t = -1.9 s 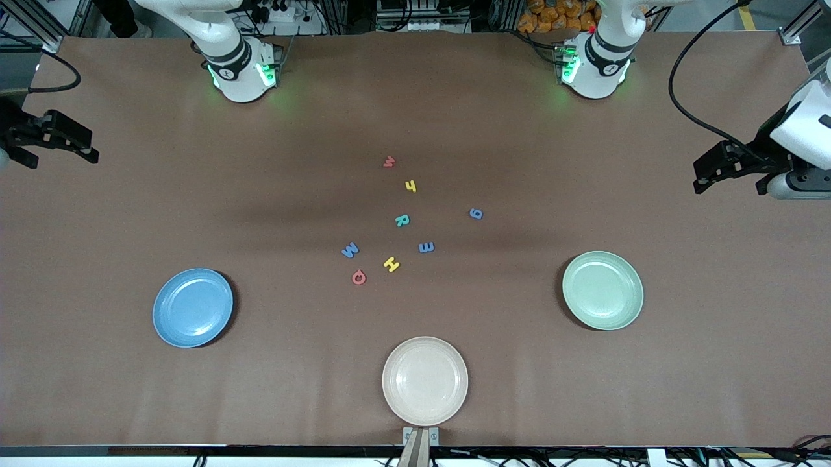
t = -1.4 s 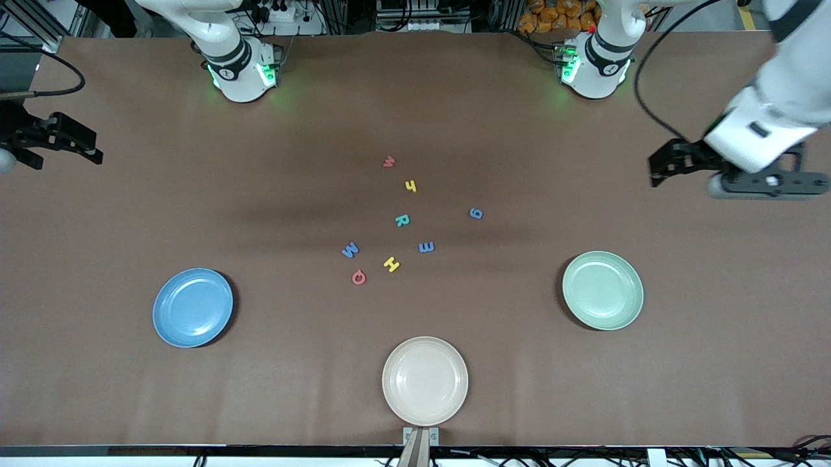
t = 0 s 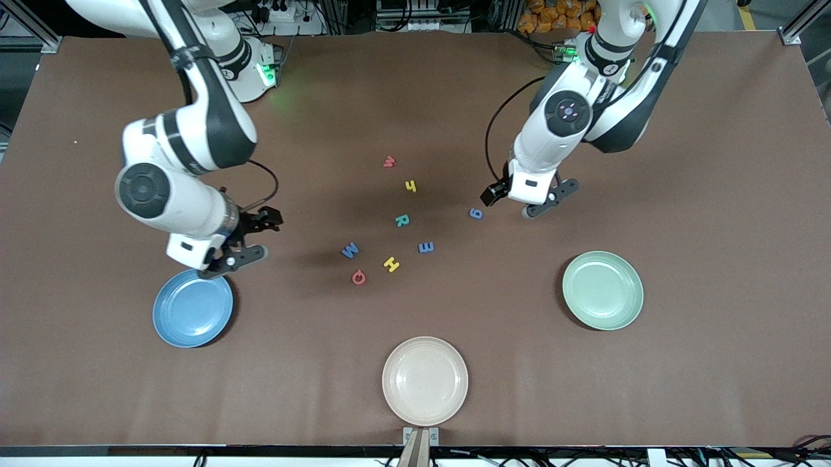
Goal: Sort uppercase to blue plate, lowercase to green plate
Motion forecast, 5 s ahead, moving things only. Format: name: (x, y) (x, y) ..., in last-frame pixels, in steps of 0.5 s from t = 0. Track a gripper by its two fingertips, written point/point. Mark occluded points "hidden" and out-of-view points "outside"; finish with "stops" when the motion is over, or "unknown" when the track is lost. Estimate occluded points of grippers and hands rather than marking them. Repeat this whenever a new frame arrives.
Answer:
robot's left gripper: (491, 203)/(520, 184) (478, 217)/(501, 195) (472, 225)/(491, 204) (467, 222)/(484, 204) (468, 224)/(484, 207) (472, 220)/(479, 213) (479, 238)/(486, 231) (536, 273)/(544, 267) (579, 287)/(589, 283) (606, 295)/(616, 292) (582, 297)/(611, 286)
robot's right gripper: (237, 242)/(274, 227) (284, 263)/(318, 247) (320, 272)/(350, 255) (336, 265)/(364, 247) (330, 263)/(356, 243) (332, 261)/(357, 241) (335, 262)/(360, 241) (342, 257)/(357, 245) (341, 256)/(352, 247) (290, 271)/(304, 263) (210, 292)/(226, 287)

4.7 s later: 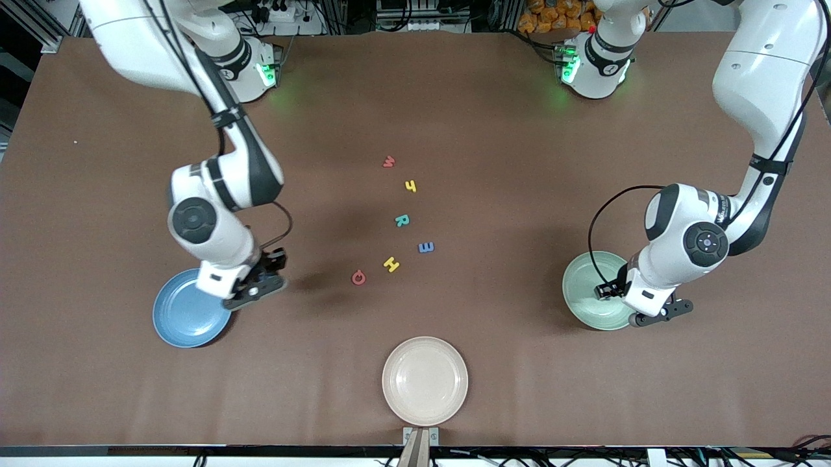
robot's left gripper: (602, 296)/(618, 291) (557, 293)/(589, 281) (487, 273)/(515, 254) (455, 260)/(471, 231) (437, 252)/(441, 220) (442, 256)/(439, 224) (436, 254)/(433, 222) (432, 257)/(429, 225) (428, 255)/(426, 227) (428, 253)/(426, 233) (427, 250)/(427, 240)
robot's right gripper: (260, 280)/(275, 273) (184, 296)/(201, 291) (163, 302)/(196, 290) (164, 303)/(202, 288) stops

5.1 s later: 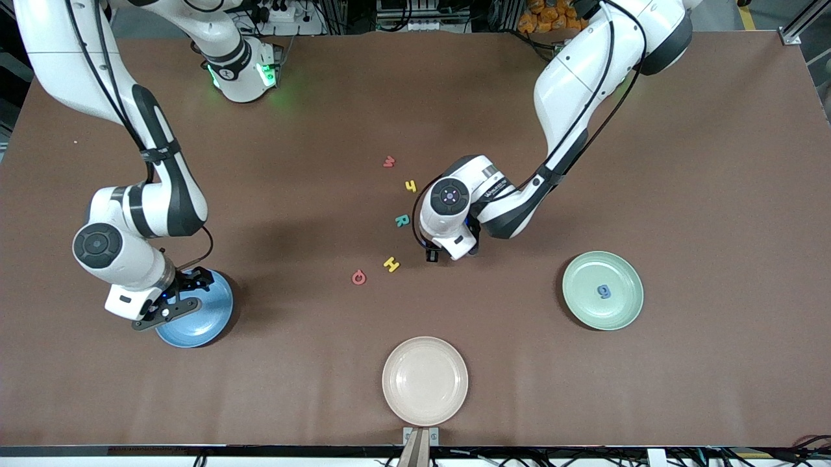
blue lowercase m: hidden hidden hidden (617, 283) (608, 282) (599, 282) (591, 282) stops
robot's left gripper: (429, 249)/(429, 240) (468, 262)/(471, 252) (558, 291)/(564, 282) (617, 290)/(623, 283) (603, 285)/(610, 278) (596, 296)/(616, 278) (583, 299)/(612, 277) (578, 294)/(608, 273) stops
robot's right gripper: (168, 303)/(205, 288) (194, 296)/(230, 282) (266, 276)/(300, 264) (352, 234)/(386, 227) (384, 222)/(417, 218) (389, 227)/(420, 221) (388, 227)/(419, 220) (389, 226)/(420, 219) (390, 225)/(421, 218) (394, 224)/(420, 218) (402, 223)/(414, 220)

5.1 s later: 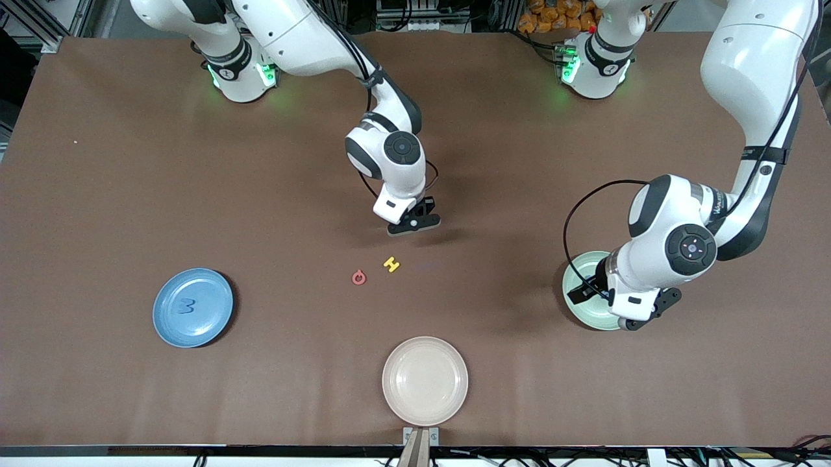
robot's left gripper: (575, 294)/(606, 273) (559, 288)/(593, 272) (503, 269)/(540, 260) (446, 230)/(481, 218) (401, 190)/(431, 176) (399, 180)/(428, 168) (400, 185)/(425, 175) (401, 184)/(421, 176) (403, 186)/(422, 179) stops
robot's right gripper: (402, 223)/(414, 220) (388, 227)/(401, 225) (319, 271)/(333, 267) (232, 303)/(245, 295) (192, 310)/(209, 298) (187, 317)/(219, 292) (192, 316)/(224, 292) (219, 315)/(253, 294) (222, 315)/(256, 296) (225, 316)/(259, 297) (231, 314)/(266, 297)

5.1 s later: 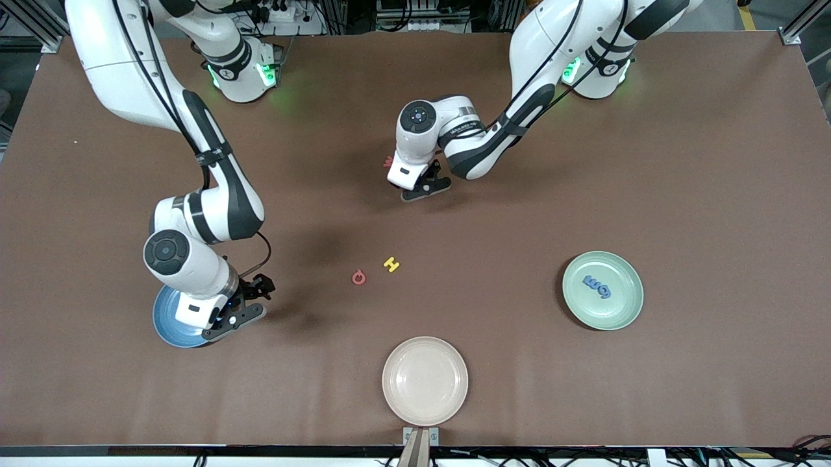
yellow lowercase h: hidden hidden hidden (518, 270) hidden (579, 304) stops
robot's left gripper: (405, 188)/(419, 183) (409, 190)/(417, 187) (430, 229)/(438, 225) (526, 279)/(535, 274) (582, 294)/(591, 291) (587, 300)/(602, 294) (582, 305)/(615, 293) (580, 304)/(615, 293) (539, 281)/(574, 270) (467, 236)/(501, 222) (415, 188)/(444, 169)
robot's right gripper: (232, 314)/(267, 297) (240, 312)/(275, 296) (281, 303)/(315, 289) (330, 287)/(363, 275) (339, 281)/(372, 273) (342, 279)/(375, 272) (355, 281)/(371, 278) (348, 286)/(361, 283) (281, 308)/(295, 302) (226, 323)/(238, 313) (201, 325)/(212, 314)

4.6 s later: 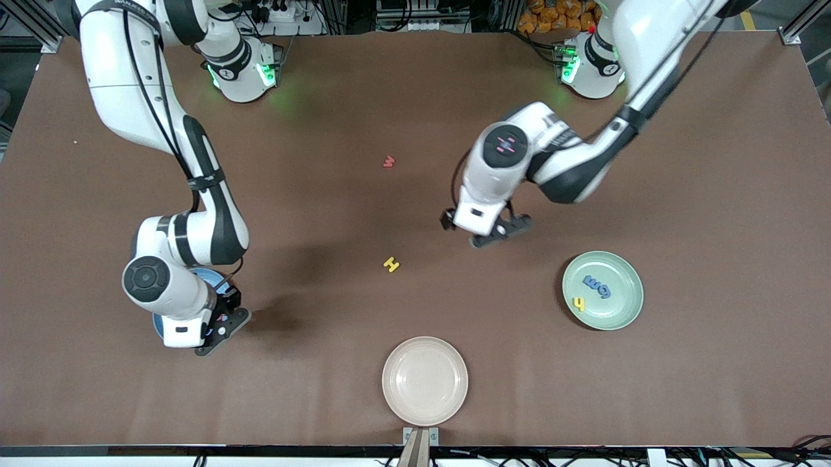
robot's left gripper: (453, 226)/(487, 212) (409, 182)/(437, 162) (392, 168)/(417, 148) (383, 150)/(415, 152) (381, 154)/(408, 168) (375, 151)/(397, 163) (377, 154)/(397, 164) (378, 155)/(396, 164) (379, 156)/(396, 165) (383, 161)/(397, 168) (384, 160)/(392, 164)
robot's right gripper: (220, 324)/(232, 313) (196, 326)/(207, 314) (185, 338)/(211, 307) (190, 338)/(215, 307) (193, 336)/(218, 306) stops

